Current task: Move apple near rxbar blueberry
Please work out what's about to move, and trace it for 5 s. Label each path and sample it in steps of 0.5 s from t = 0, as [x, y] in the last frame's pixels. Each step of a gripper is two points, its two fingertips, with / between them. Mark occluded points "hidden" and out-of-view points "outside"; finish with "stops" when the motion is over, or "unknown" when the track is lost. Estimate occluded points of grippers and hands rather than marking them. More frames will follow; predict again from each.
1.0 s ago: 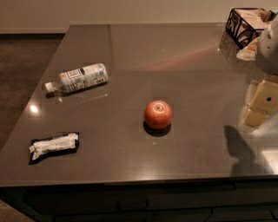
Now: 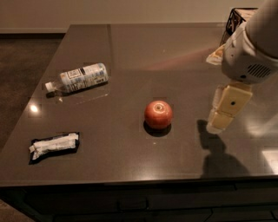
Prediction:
red apple: [158, 115] [158, 115] [158, 115] [158, 115] [159, 113] [153, 114] [133, 125] [114, 135] [97, 140] [90, 139] [89, 138]
robot gripper: [212, 131]/[208, 61] [178, 134]/[175, 71] [160, 137]/[158, 80] [152, 139]/[150, 85] [154, 133]/[152, 91] [150, 131]/[147, 102] [132, 143]/[128, 111] [114, 154]/[109, 121] [97, 160]/[91, 126] [90, 158]/[84, 125] [89, 157]/[83, 124]

